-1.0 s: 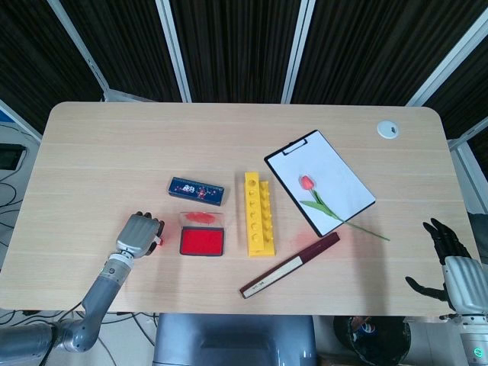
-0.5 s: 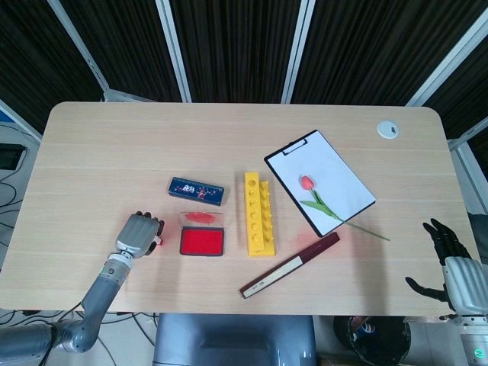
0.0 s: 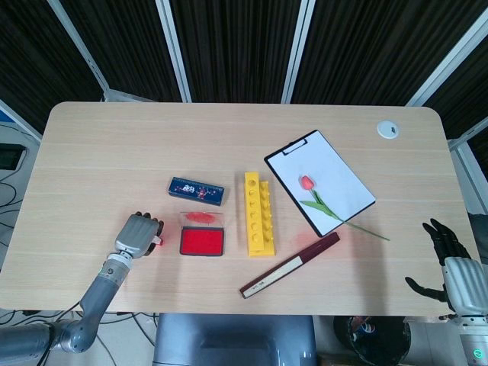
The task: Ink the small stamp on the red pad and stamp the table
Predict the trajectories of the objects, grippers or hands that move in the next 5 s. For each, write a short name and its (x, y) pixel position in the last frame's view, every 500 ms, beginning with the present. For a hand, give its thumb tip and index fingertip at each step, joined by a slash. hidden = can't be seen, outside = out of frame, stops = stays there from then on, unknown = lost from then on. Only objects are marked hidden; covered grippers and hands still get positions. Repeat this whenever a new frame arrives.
small red and white stamp: (155, 240) (155, 240) (155, 240) (154, 238) (174, 239) (192, 239) (197, 239) (197, 239) (196, 239) (193, 241) (189, 240)
left robot hand: (154, 244)/(162, 223) (154, 244)/(162, 224) (155, 243)/(163, 224) (156, 242)/(161, 225) (175, 243)/(180, 229) (193, 243)/(197, 231) (199, 243)/(203, 232) (200, 244)/(204, 231) (199, 243)/(204, 231) (196, 246)/(201, 233) (192, 244)/(197, 231)

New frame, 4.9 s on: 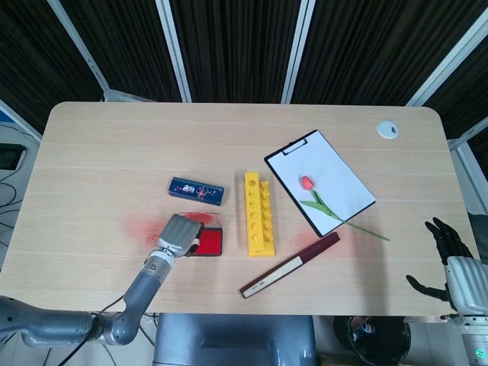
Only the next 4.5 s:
small red and white stamp: (192, 241) (176, 236) (156, 237) (154, 238) (151, 238) stops
left robot hand: (195, 246)/(200, 233) (179, 241)/(183, 228) (158, 243)/(163, 230) (155, 243)/(159, 231) (152, 244)/(156, 231) (151, 243)/(155, 231) (149, 242)/(154, 229) (147, 243)/(155, 224) (135, 245)/(147, 206) (104, 249)/(109, 197)

